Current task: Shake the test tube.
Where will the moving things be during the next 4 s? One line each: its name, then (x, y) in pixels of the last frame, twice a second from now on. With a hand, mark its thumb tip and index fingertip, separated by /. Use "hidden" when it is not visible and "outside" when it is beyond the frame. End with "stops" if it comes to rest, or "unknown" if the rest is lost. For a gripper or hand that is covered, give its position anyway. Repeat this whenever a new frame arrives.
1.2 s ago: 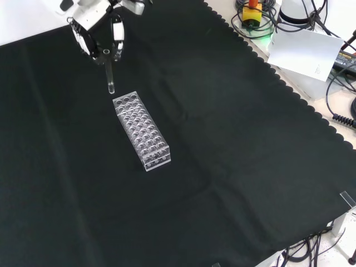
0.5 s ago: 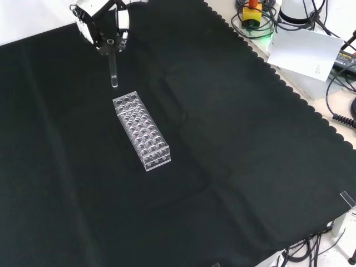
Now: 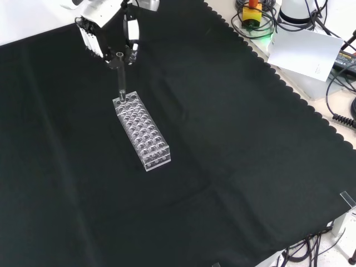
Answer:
clear test tube: (121, 77) (118, 71) (108, 47) (104, 36) (109, 53) (122, 77) (117, 68) (108, 51) (98, 34)
white and black robot hand: (127, 61)/(115, 62) (124, 55)/(112, 57) (113, 33)/(101, 34) (109, 23)/(97, 24) (115, 38)/(103, 39) (128, 60)/(116, 61) (123, 52)/(111, 54) (112, 37)/(101, 38) (102, 22)/(91, 23)

